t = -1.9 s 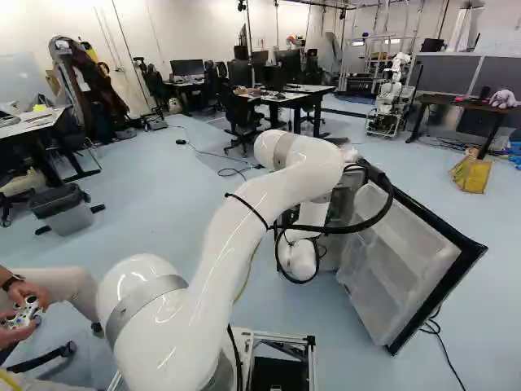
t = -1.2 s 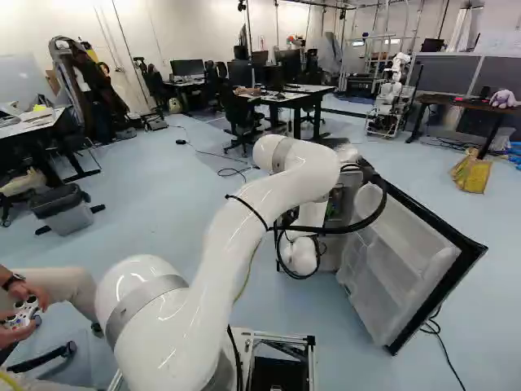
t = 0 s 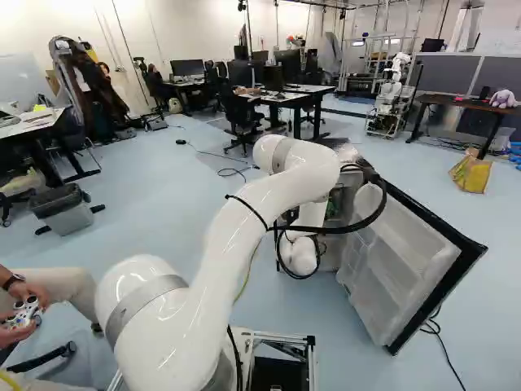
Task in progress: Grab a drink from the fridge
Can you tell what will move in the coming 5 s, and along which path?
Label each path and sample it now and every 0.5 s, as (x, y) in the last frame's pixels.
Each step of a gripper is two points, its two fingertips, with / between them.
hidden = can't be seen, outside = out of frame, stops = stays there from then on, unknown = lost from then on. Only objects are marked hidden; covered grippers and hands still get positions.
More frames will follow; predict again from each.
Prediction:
black gripper with orange fingertips: (285, 209)/(320, 209) (285, 209)/(320, 209) (285, 208)/(319, 208) (285, 206)/(319, 206) (286, 205)/(318, 205) (287, 204)/(317, 204) (291, 203)/(313, 203) (296, 203)/(308, 203) stops

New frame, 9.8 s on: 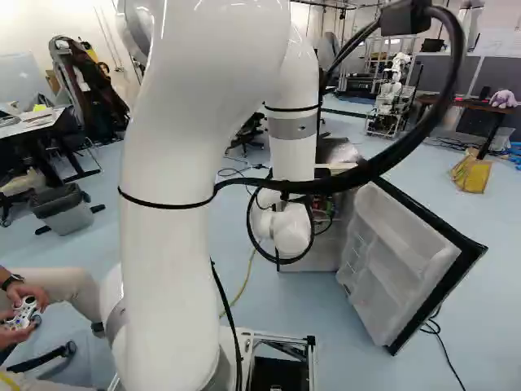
red soda can: hidden hidden hidden hidden hidden (313, 160) (314, 156) (315, 153) (316, 151) (316, 149) (310, 147)
black gripper with orange fingertips: (299, 196)/(312, 196) (300, 191)/(313, 191) (302, 184)/(315, 184) (303, 177)/(316, 177) (305, 169)/(318, 169) (307, 161)/(320, 161) (307, 156)/(321, 156) (308, 153)/(322, 153) (310, 151)/(324, 151) (310, 149)/(323, 149) (303, 147)/(317, 147)

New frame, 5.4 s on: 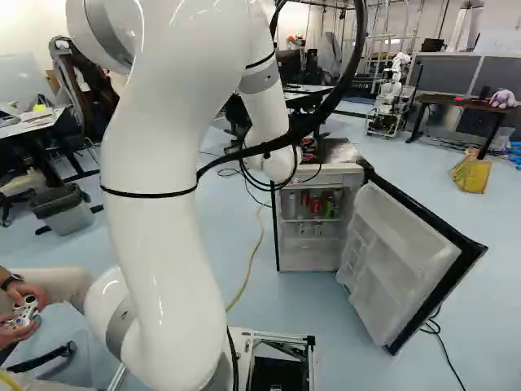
black gripper with orange fingertips: (300, 147)/(314, 147) (300, 148)/(314, 148) (299, 149)/(314, 149) (299, 150)/(313, 150) (290, 150)/(322, 150) (285, 155)/(324, 151) (282, 162)/(327, 155) (291, 175)/(335, 171) (301, 188)/(344, 187) (310, 187)/(355, 196) (314, 190)/(361, 204)

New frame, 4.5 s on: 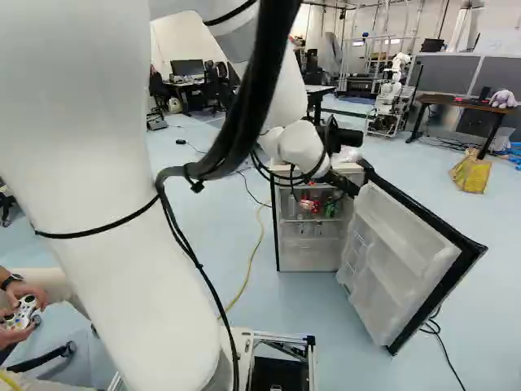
black gripper with orange fingertips: (310, 187)/(355, 196) (314, 190)/(361, 204) (320, 193)/(369, 211) (335, 194)/(385, 212) (350, 195)/(400, 212) (365, 196)/(415, 212) (377, 191)/(428, 212) (382, 184)/(433, 207) (387, 181)/(439, 204) (393, 180)/(445, 202) (398, 178)/(451, 200)

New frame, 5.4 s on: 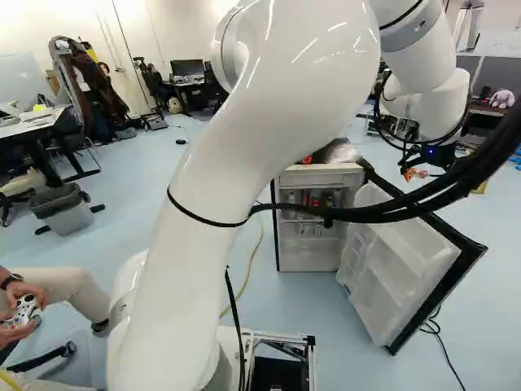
black gripper with orange fingertips: (408, 181)/(461, 202) (417, 181)/(468, 204) (424, 182)/(472, 205) (427, 184)/(473, 209) (426, 188)/(471, 214) (423, 194)/(467, 221) (420, 200)/(463, 227) (419, 202)/(461, 230) (419, 204)/(462, 232) (420, 206)/(463, 236) (420, 207)/(463, 239)

